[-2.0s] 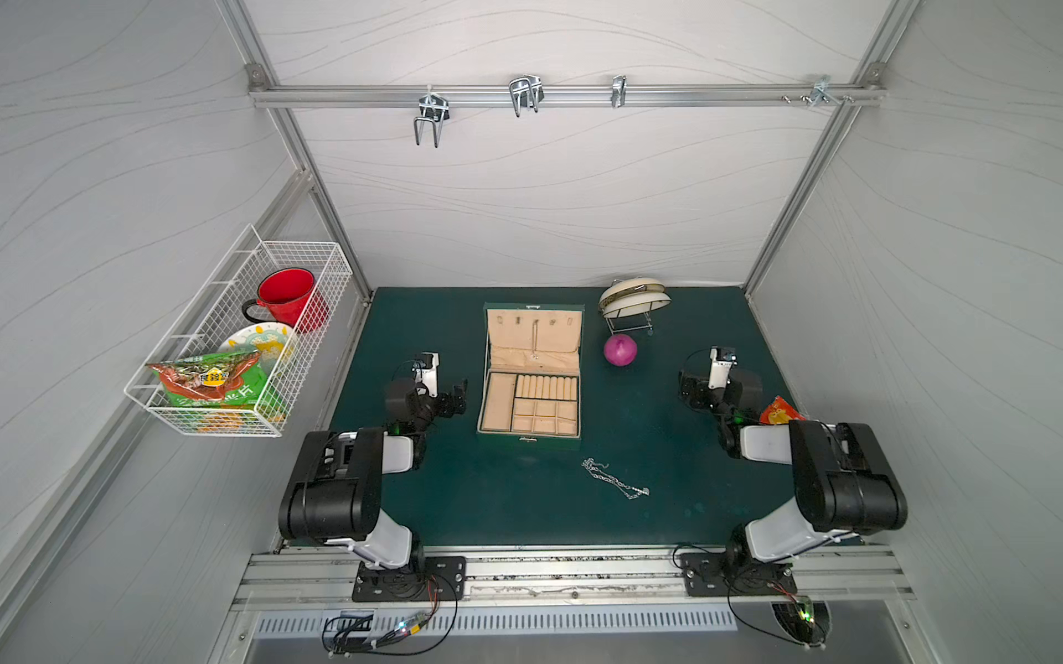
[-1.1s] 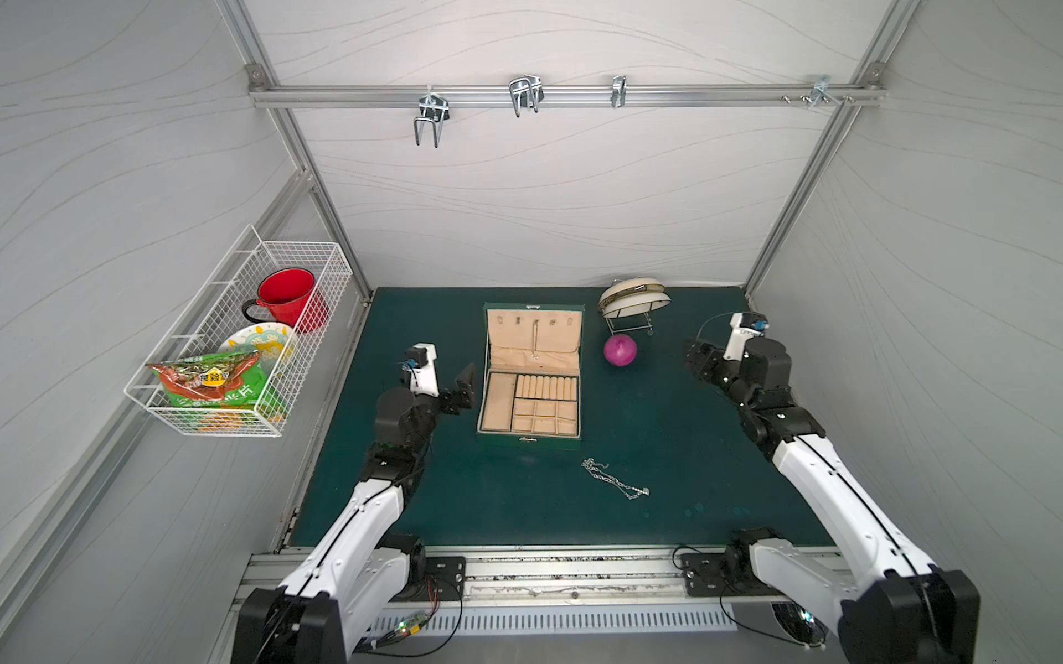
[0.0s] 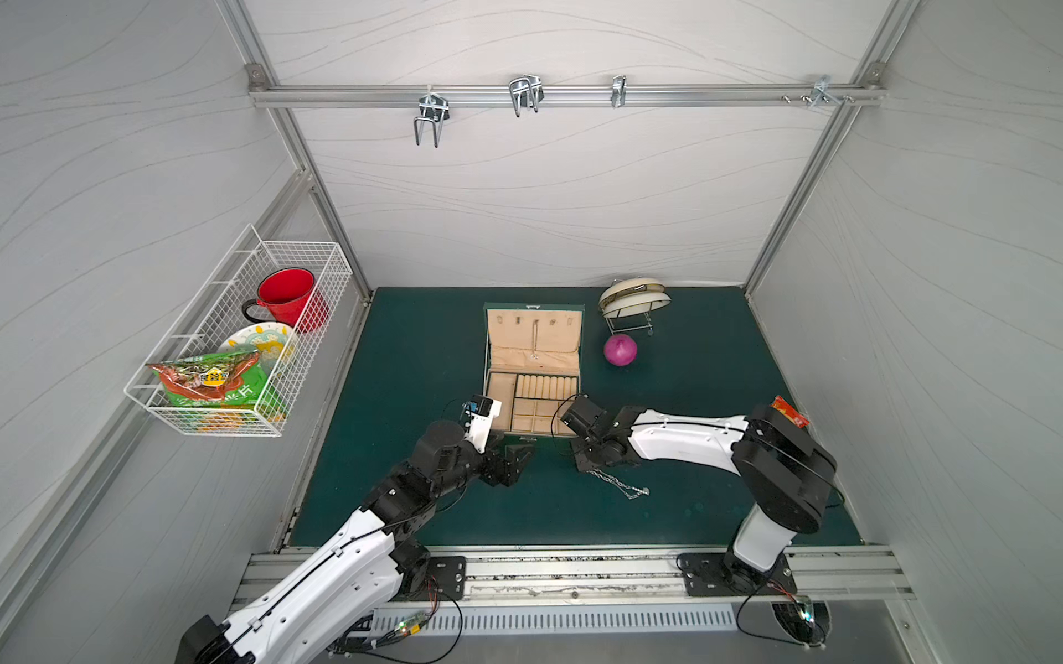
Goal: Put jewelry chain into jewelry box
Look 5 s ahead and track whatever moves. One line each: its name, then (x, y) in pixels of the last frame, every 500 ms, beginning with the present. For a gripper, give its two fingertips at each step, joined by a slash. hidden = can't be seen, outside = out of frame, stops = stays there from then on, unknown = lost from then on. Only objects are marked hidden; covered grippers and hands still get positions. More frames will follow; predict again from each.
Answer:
silver jewelry chain: (615, 480) (621, 473) (618, 455) (620, 438) (624, 437) (625, 435) (629, 447) (624, 452) (617, 458) (624, 457) (626, 470)
left gripper: (533, 447)/(518, 470) (570, 471)/(550, 490) (613, 453)/(598, 465) (626, 471)/(608, 480) (631, 461)/(628, 477) (625, 461)/(626, 469) (615, 468)/(615, 474) (630, 456)/(627, 462) (629, 455)/(625, 460) (637, 455)/(632, 460) (641, 461)/(636, 466)
right gripper: (578, 461)/(586, 468) (601, 448)/(606, 455) (623, 423)/(626, 430) (630, 415)/(633, 422) (631, 407)/(634, 414) (637, 405)/(641, 412) (653, 425)/(657, 432) (644, 439)/(641, 447) (655, 431)/(638, 447) (640, 439)/(619, 475) (640, 438)/(636, 455)

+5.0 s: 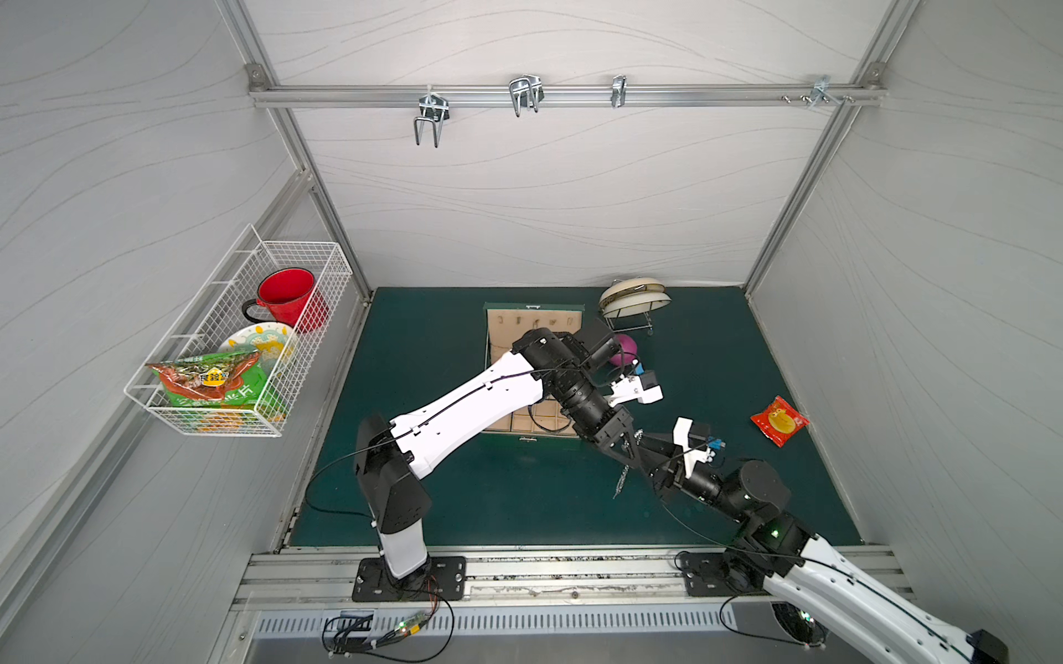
silver jewelry chain: (626, 470) (629, 452) (625, 440) (618, 429) (613, 424) (604, 408) stops
left gripper: (641, 461)/(636, 466) (634, 465)/(629, 470) (616, 474)/(611, 479) (600, 436)/(591, 447) (559, 391)/(546, 406) (552, 337)/(543, 349) (558, 331)/(548, 344) (556, 326)/(547, 341) (556, 332)/(548, 347) (560, 337)/(551, 356) (560, 333)/(554, 362)
right gripper: (640, 438)/(636, 455) (636, 437)/(636, 447) (638, 426)/(640, 432) (628, 418)/(630, 425) (619, 409)/(622, 416) (607, 394)/(610, 401) stops

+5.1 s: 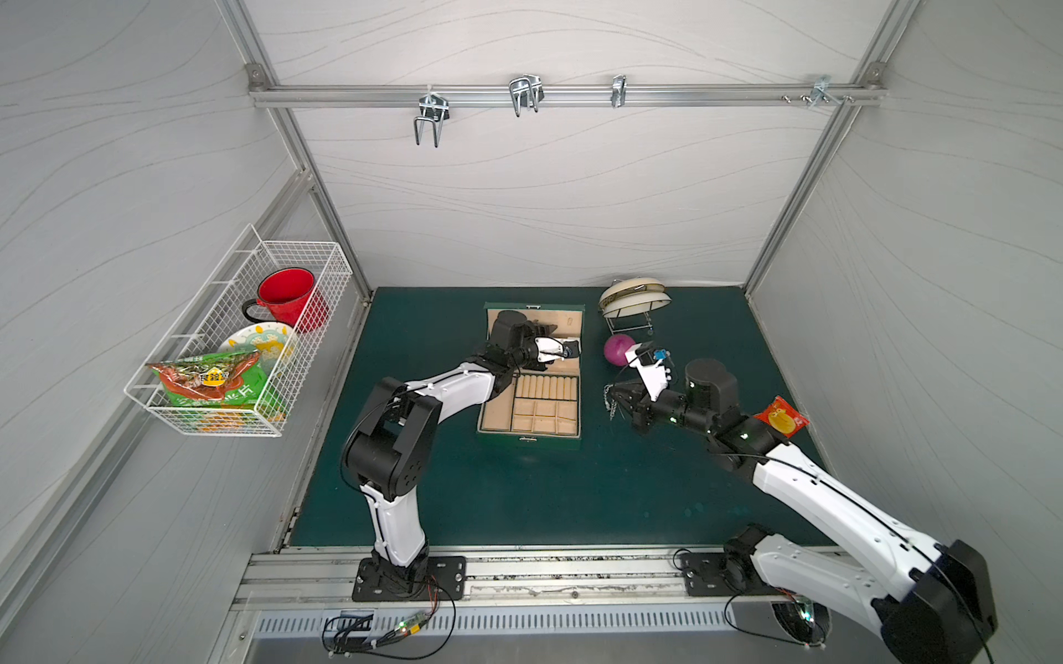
silver jewelry chain: (610, 402) (599, 390) (585, 382) (568, 383) (564, 383) (562, 382) (554, 352) (547, 338) stops
left gripper: (560, 332)/(555, 364) (560, 355)/(554, 385) (567, 385)/(549, 399) (568, 394)/(554, 403) (567, 392)/(556, 401) (563, 384)/(556, 392) (546, 342)/(541, 348) (539, 337)/(534, 344) stops
right gripper: (608, 387)/(611, 393) (604, 374)/(608, 380) (589, 369)/(592, 375) (568, 372)/(573, 378) (566, 370)/(570, 377) (563, 366)/(567, 372) (563, 343)/(566, 350) (560, 323)/(563, 330) stops

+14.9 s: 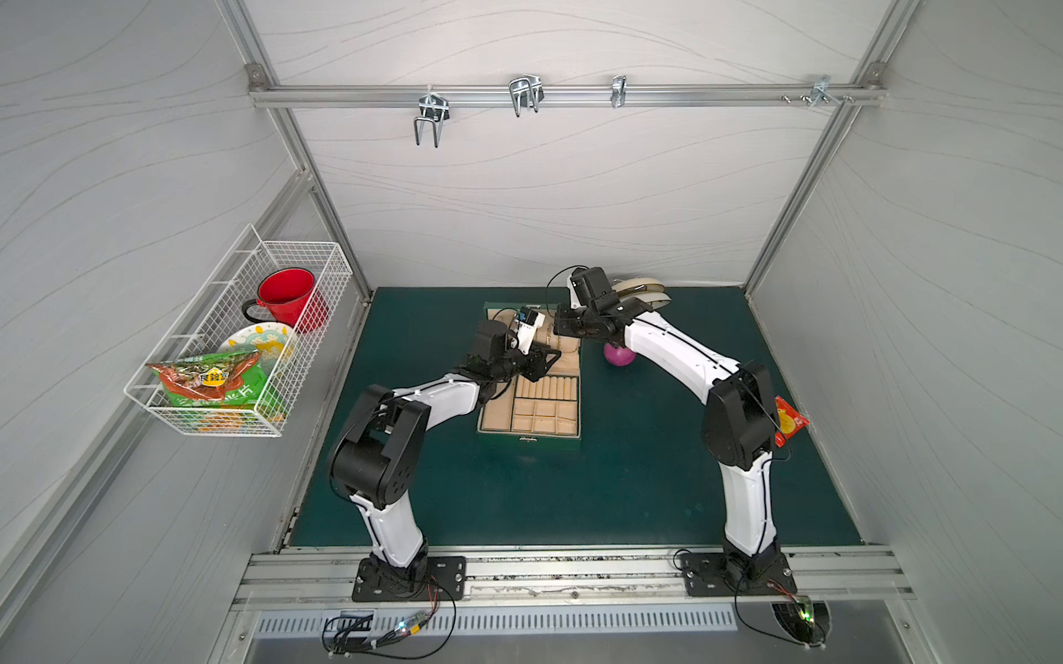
left gripper: (561, 350)/(555, 359) (565, 344)/(558, 352) (568, 339)/(561, 347) (563, 340)/(556, 347) (558, 342)/(553, 349) (557, 342)/(552, 349) (556, 350)/(550, 359) (555, 363)/(547, 376) (507, 388)/(500, 406) (508, 406)/(500, 421) (514, 414)/(505, 429)
right gripper: (555, 314)/(555, 322) (556, 312)/(556, 320) (556, 312)/(556, 320) (556, 312)/(556, 320) (556, 312)/(556, 320) (558, 313)/(559, 323) (559, 313)/(566, 326) (561, 312)/(577, 330) (558, 326)/(573, 340) (556, 322)/(573, 334) (556, 317)/(573, 329)

